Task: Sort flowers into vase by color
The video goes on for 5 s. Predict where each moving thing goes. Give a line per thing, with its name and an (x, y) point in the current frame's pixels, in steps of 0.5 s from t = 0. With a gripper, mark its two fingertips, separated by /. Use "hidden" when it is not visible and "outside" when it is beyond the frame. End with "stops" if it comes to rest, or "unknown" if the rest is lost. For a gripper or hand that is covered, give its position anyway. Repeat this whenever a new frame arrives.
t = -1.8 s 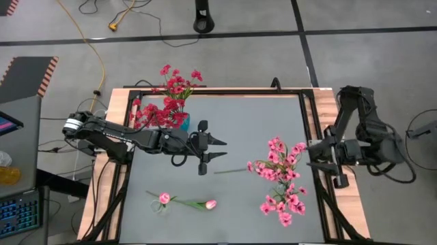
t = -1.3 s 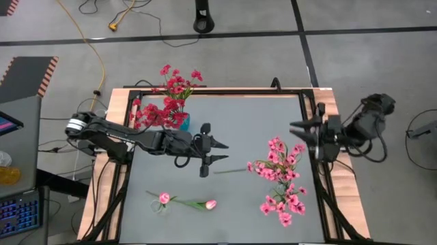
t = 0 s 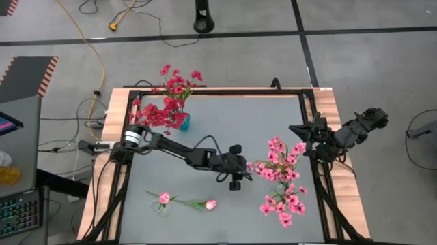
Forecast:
pink tulip: (254, 168) (254, 168) (255, 167) (257, 162) (257, 151) (261, 139) (266, 128) (269, 119) stops
robot's left gripper: (250, 167)/(250, 173) (259, 167)/(260, 173) (257, 163)/(258, 169) (256, 165)/(256, 165) (253, 152)/(253, 152) (249, 137)/(249, 137) (257, 121)/(257, 121) (260, 122)/(260, 122) stops
robot's right gripper: (289, 127)/(289, 126) (287, 130)/(288, 129) (287, 130)/(288, 129) (287, 132)/(287, 131) (286, 134)/(288, 128) (288, 130)/(290, 123) (290, 125)/(291, 117) (286, 125)/(288, 115) (282, 124)/(284, 115) (281, 124)/(283, 117) (278, 120)/(279, 116)

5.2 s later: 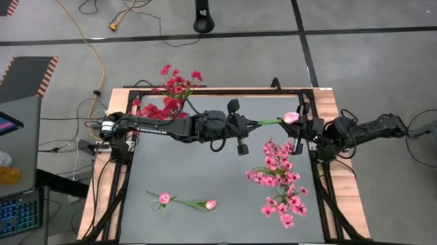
pink tulip: (270, 122) (271, 122) (270, 125) (269, 124) (266, 120) (242, 122) (189, 141) (165, 168) (161, 193) stops
robot's left gripper: (261, 124)/(261, 124) (258, 125)/(259, 130) (255, 128)/(256, 133) (254, 130)/(254, 132) (254, 127)/(254, 127) (228, 115)/(228, 115) (175, 144)/(175, 144) (159, 180)/(159, 180) (160, 198)/(160, 198) (162, 196)/(162, 196) (163, 196)/(163, 196)
robot's right gripper: (279, 118)/(279, 118) (279, 118)/(279, 118) (277, 119)/(277, 119) (276, 120)/(276, 120) (276, 122)/(278, 116) (287, 119)/(288, 110) (289, 119)/(290, 110) (282, 125)/(282, 118) (280, 127)/(281, 120) (277, 130)/(277, 128) (273, 136)/(273, 135)

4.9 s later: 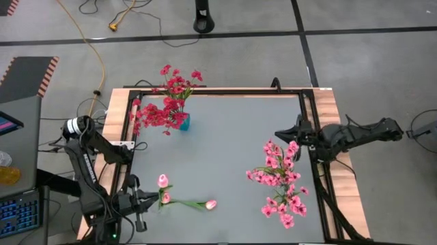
pink tulip: (163, 190) (169, 193) (166, 200) stops
pink tulip: (164, 201) (164, 203) (161, 212) (159, 216) stops
robot's left gripper: (163, 195)/(163, 195) (165, 201)/(165, 201) (164, 199)/(165, 205) (158, 199)/(157, 209) (156, 190)/(155, 200) (163, 179)/(163, 189) (172, 172)/(173, 181) (179, 168)/(178, 177) (190, 177)/(188, 184) (195, 187)/(192, 193) (197, 196)/(194, 203)
robot's right gripper: (275, 133)/(275, 132) (271, 140)/(271, 139) (272, 139)/(273, 139) (276, 141)/(275, 141) (275, 144)/(275, 143) (273, 142)/(273, 142) (274, 128)/(275, 127) stops

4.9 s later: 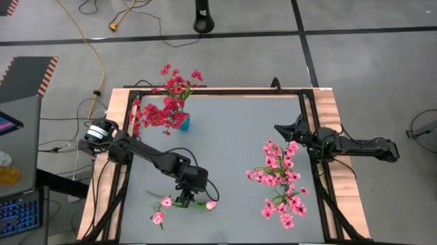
pale pink tulip: (188, 202) (188, 202) (188, 202) (188, 202) (189, 202) (182, 190) (174, 176) (165, 162) (148, 169) (143, 174) (147, 177)
robot's left gripper: (197, 194)/(194, 201) (196, 199)/(194, 206) (196, 199)/(193, 206) (195, 200)/(192, 207) (195, 200)/(195, 201) (199, 194)/(199, 195) (195, 175)/(195, 175) (168, 166)/(168, 166) (145, 170)/(145, 170) (147, 184)/(147, 184) (152, 182)/(152, 182)

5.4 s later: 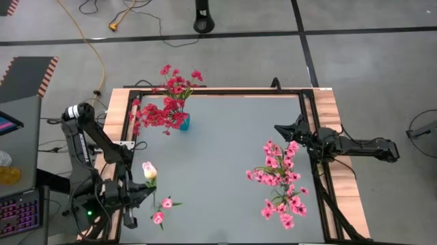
pale pink tulip: (151, 180) (158, 188) (165, 195) stops
robot's left gripper: (156, 186)/(156, 187) (156, 186)/(157, 191) (153, 185)/(155, 197) (158, 167)/(159, 177) (193, 153)/(193, 153) (187, 149)/(187, 149) (163, 145)/(163, 145) (161, 156)/(161, 156) (166, 155)/(166, 155) (171, 145)/(171, 145) (173, 141)/(173, 141)

